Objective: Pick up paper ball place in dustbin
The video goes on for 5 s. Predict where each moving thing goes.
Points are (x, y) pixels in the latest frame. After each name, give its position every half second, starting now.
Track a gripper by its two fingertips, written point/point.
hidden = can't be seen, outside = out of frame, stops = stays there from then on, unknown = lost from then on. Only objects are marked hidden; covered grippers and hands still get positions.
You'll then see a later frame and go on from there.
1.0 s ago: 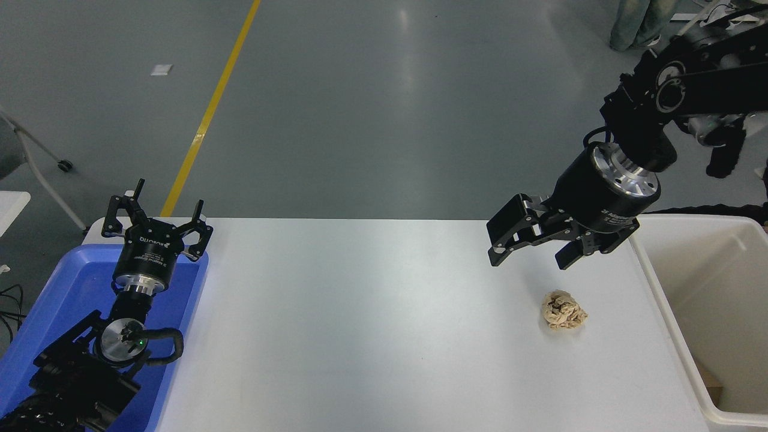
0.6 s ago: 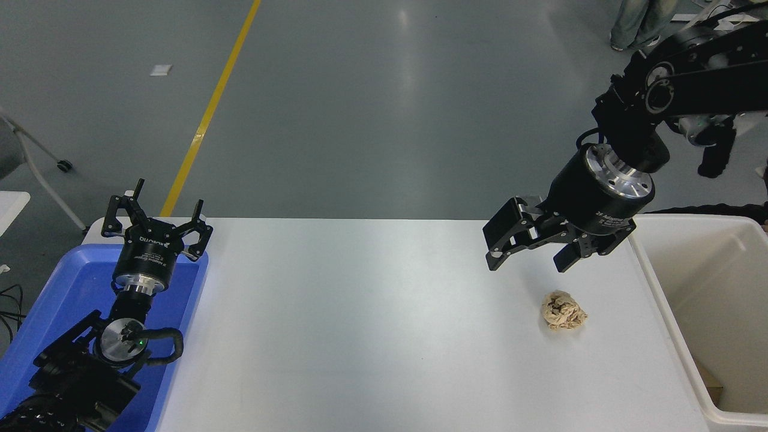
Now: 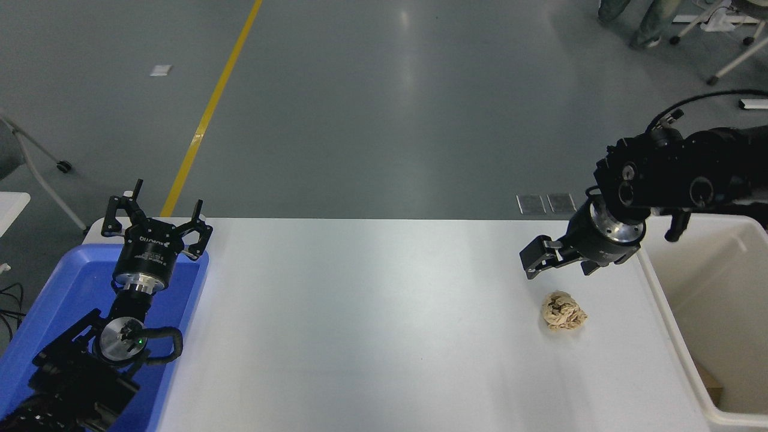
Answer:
crumpled brown paper ball: (564, 312) (564, 312) (564, 312) (562, 299) (580, 258) (603, 209) (653, 203) (751, 225) (749, 292) (735, 322) (710, 346)
robot's right gripper: (527, 270)/(580, 267) (557, 294)/(605, 292) (538, 305)/(582, 308) (552, 310)/(552, 310) (581, 266)/(581, 266) (593, 201)/(593, 201) (660, 188)/(660, 188) outside (758, 286)/(758, 286) (717, 310)/(766, 342) (729, 296)/outside

